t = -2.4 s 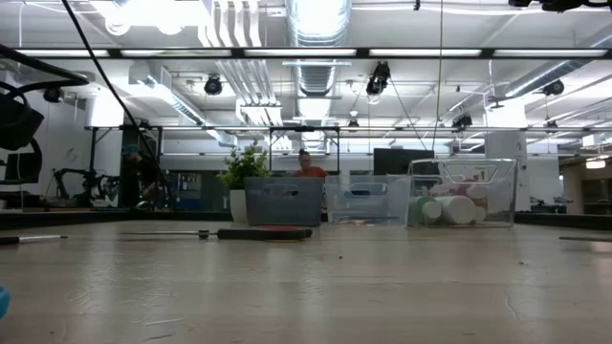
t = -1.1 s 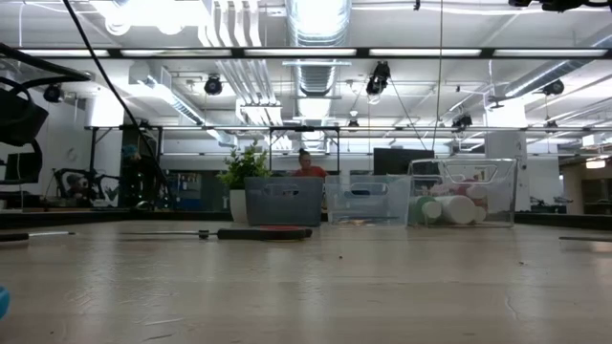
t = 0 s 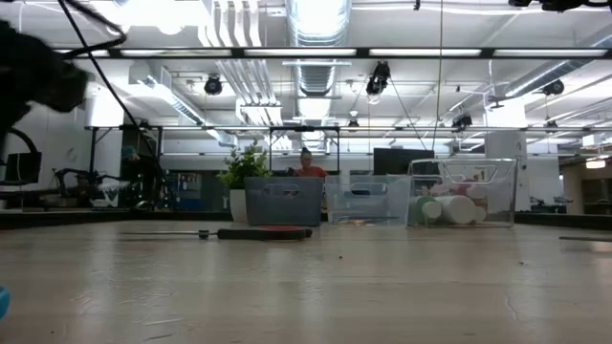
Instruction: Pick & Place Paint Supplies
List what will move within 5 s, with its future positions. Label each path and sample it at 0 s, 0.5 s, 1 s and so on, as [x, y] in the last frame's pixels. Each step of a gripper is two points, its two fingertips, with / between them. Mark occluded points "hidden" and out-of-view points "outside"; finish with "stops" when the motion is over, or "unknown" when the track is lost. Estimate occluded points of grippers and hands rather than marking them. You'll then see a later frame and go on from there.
small black-handled screwdriver: [59, 190] [165, 153] [248, 141] [332, 129] [349, 140] [350, 164] [344, 184] [354, 208] [359, 215] stops
robot's left gripper: outside [189, 106]/[191, 105] [288, 99]/[290, 97] [352, 125]/[353, 124] [349, 132]/[350, 131] [356, 164]/[357, 162] [344, 183]/[346, 182] [343, 184]/[350, 179] [351, 167]/[359, 160] [364, 117]/[372, 110] [315, 129]/[321, 127]

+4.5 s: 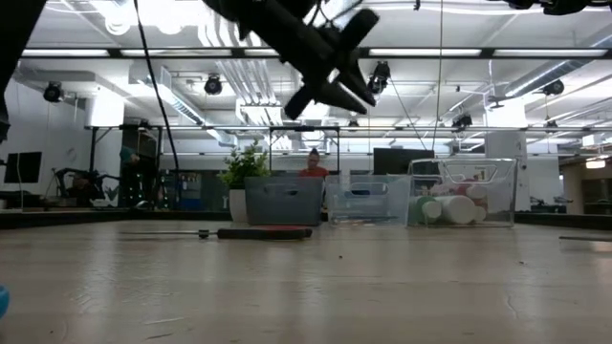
large red and black screwdriver: [228, 233] [228, 233] [228, 233] [228, 233] [227, 233] [227, 233] [232, 226] [256, 183] [277, 104] [286, 112] [303, 144]
robot's left gripper: [365, 114]/[373, 106] [312, 131]/[317, 129] [275, 176]/[279, 178] [276, 207]/[280, 209] [267, 227]/[270, 229] [268, 234]/[270, 236] [269, 235]/[270, 236] [291, 182]/[292, 182] [282, 103]/[285, 102] [277, 121]/[278, 119] [291, 149]/[293, 149]

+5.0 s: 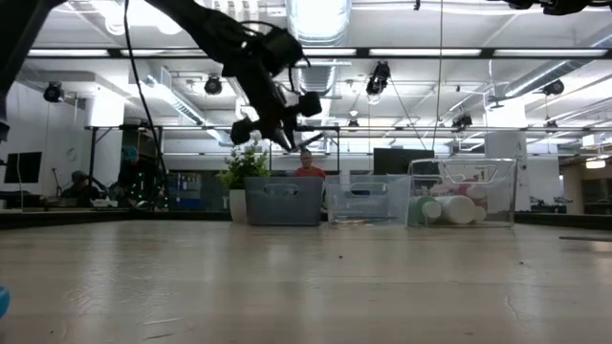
large red and black screwdriver: [303, 144] [287, 166] [282, 182] [280, 192] stops
robot's left gripper: [291, 149]/[293, 149] [278, 169]/[280, 169] [276, 184]/[278, 184] [272, 184]/[280, 183] [283, 161]/[292, 158] [309, 118]/[318, 113] [322, 108]/[330, 103] [272, 86]/[276, 72] [152, 29]/outside [90, 75]/[62, 43] [91, 86]/[62, 59]

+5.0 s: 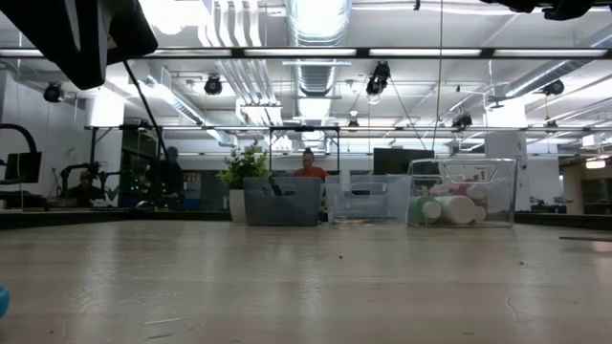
blue-handled scissors: [2, 302] [2, 302] [2, 302] [0, 293] hidden [1, 300] [3, 293] [24, 148] [112, 131] [201, 114] [289, 97]
robot's left gripper: [91, 86]/[62, 59] [58, 156]/[11, 129] outside outside outside outside outside [23, 204]/[20, 202] outside outside [297, 98]/[298, 95]

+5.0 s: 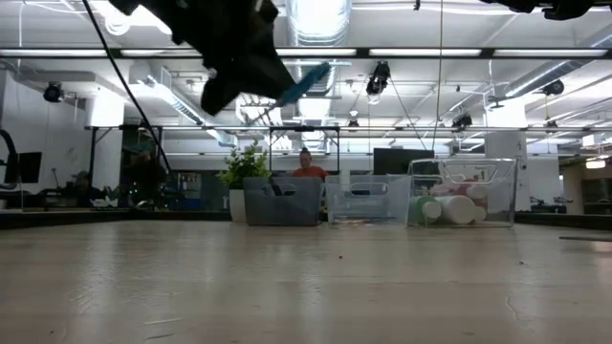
blue-handled scissors: [289, 97] [291, 198] [251, 225] [251, 225] [251, 225] [251, 225] [251, 225] [251, 225] [252, 225] [255, 225] [250, 225]
robot's left gripper: [297, 98]/[298, 95] [306, 112]/[309, 107] [305, 113]/[309, 109] [266, 151]/[268, 149] [228, 169]/[229, 171] [218, 199]/[216, 208] [224, 203]/[221, 205] [223, 209]/[219, 210] [229, 230]/[227, 233] [228, 234]/[227, 236] [228, 236]/[228, 236]

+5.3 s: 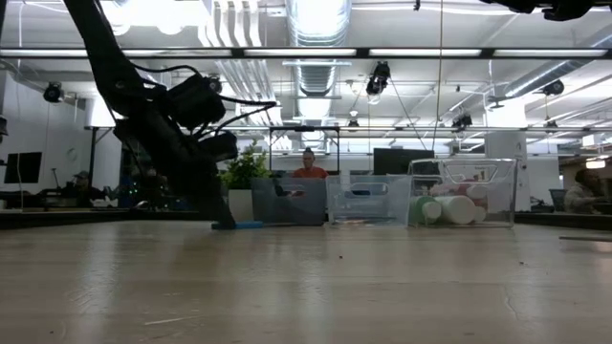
blue-handled scissors: [249, 225] [267, 197] [276, 155] [273, 150] [285, 179] [286, 199] [286, 203] stops
robot's left gripper: [229, 232]/[228, 232] [248, 203]/[248, 203] [288, 145]/[289, 144] [284, 136]/[284, 135] [296, 166]/[297, 166] [291, 181]/[292, 181] [290, 182]/[299, 177] [304, 147]/[315, 140] [323, 118]/[333, 110] [319, 125]/[329, 119] [319, 125]/[329, 119]

